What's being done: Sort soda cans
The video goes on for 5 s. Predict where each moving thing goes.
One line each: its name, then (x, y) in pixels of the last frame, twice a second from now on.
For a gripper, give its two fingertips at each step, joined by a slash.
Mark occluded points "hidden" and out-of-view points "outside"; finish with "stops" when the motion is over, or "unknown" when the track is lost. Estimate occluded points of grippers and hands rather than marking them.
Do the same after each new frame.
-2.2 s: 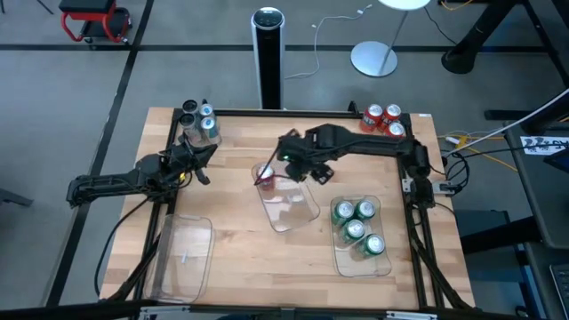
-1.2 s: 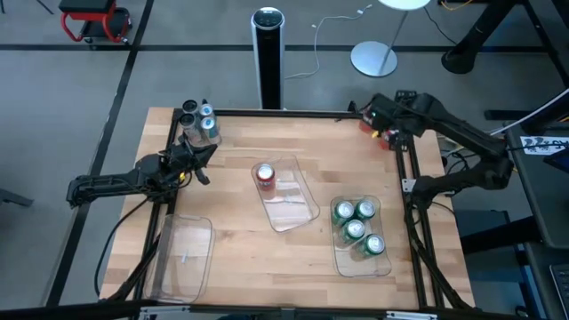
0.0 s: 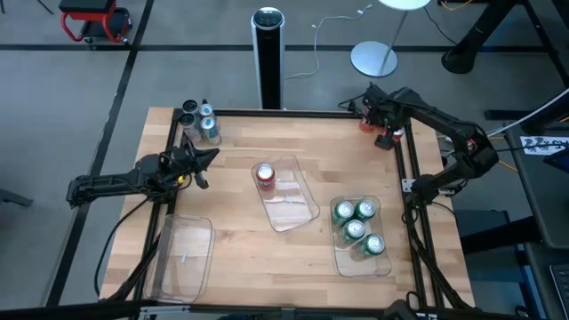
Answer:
red soda can: (392, 135) (392, 135) hidden (382, 140) (380, 144) (379, 143) (379, 140) hidden (316, 143) (289, 167) (284, 176)
robot's right gripper: (387, 138)/(395, 119) (391, 143)/(402, 126) (385, 145)/(394, 128) (372, 148)/(378, 130) (371, 154)/(375, 137) (373, 153)/(375, 139) (371, 148)/(373, 134) (348, 140)/(347, 124) (316, 149)/(312, 131) (293, 173)/(285, 158) (292, 185)/(281, 173)

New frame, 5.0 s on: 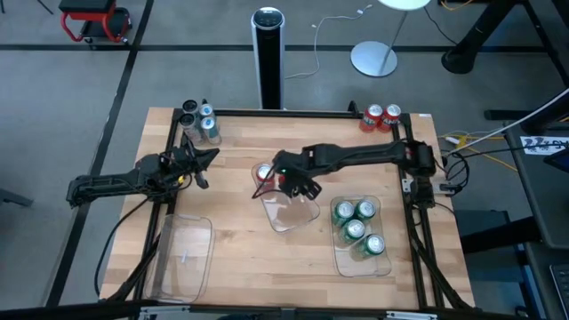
robot's right gripper: (292, 185)/(281, 173) (292, 185)/(281, 172) (289, 180)/(278, 167) (288, 181)/(276, 167) (284, 179)/(272, 165) (300, 171)/(287, 155) (342, 133)/(334, 114) (380, 111)/(376, 91) (382, 103)/(381, 84) (379, 104)/(378, 85) (376, 114)/(375, 99)

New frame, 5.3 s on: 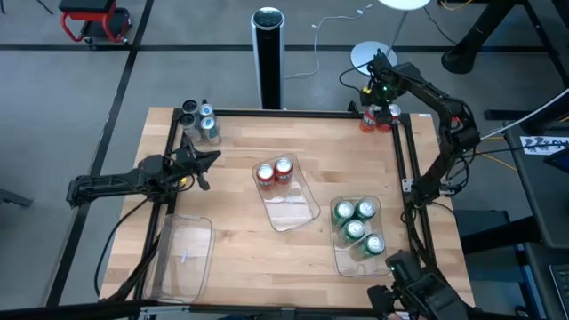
robot's right gripper: (374, 117)/(373, 103) (378, 113)/(378, 98) (378, 118)/(376, 99) (375, 121)/(374, 102) (377, 124)/(375, 104) (376, 120)/(376, 100) (372, 122)/(371, 102) (369, 128)/(368, 110) (368, 129)/(366, 112) (367, 128)/(364, 114) (334, 133)/(327, 118)

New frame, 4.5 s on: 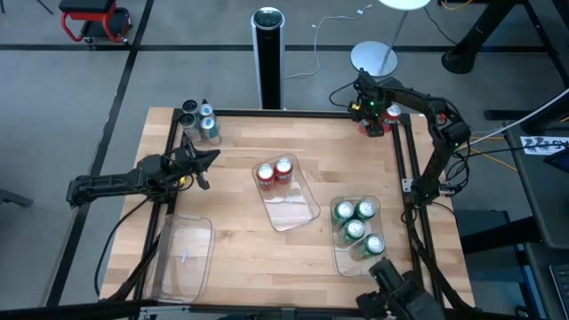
red soda can: (368, 121) hidden (301, 167) (294, 182) (292, 186) stops
robot's right gripper: (368, 129)/(365, 115) (337, 131)/(331, 116) (311, 167)/(300, 153) (297, 191)/(285, 179) (298, 194)/(284, 182) (298, 195)/(282, 181) (304, 187)/(289, 172) (349, 145)/(339, 126) (379, 122)/(373, 100) (389, 116)/(387, 94) (395, 122)/(392, 101)

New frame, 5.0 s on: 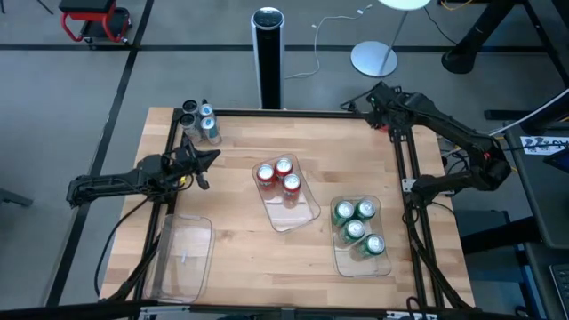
robot's right gripper: (395, 122)/(392, 101) (387, 119)/(390, 96) (381, 118)/(385, 96) (380, 111)/(386, 90) (377, 116)/(383, 96) (383, 114)/(388, 96) (384, 120)/(387, 104) (384, 123)/(387, 107) (382, 131)/(382, 115) (391, 131)/(393, 115) (392, 128)/(395, 112)

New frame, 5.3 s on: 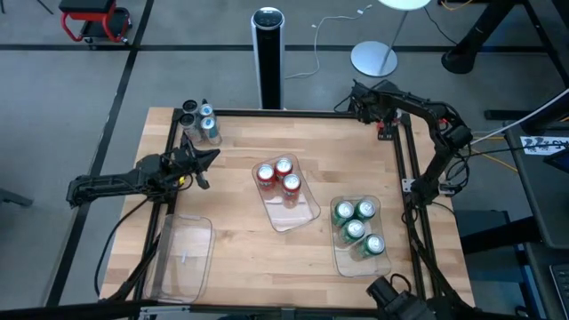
robot's right gripper: (393, 129)/(394, 112) (389, 132)/(387, 115) (389, 132)/(388, 116) (391, 137)/(392, 122) (388, 128)/(386, 112) (390, 130)/(389, 114) (384, 121)/(384, 104) (385, 118)/(385, 99) (382, 119)/(383, 101) (382, 130)/(381, 113) (383, 134)/(381, 118)

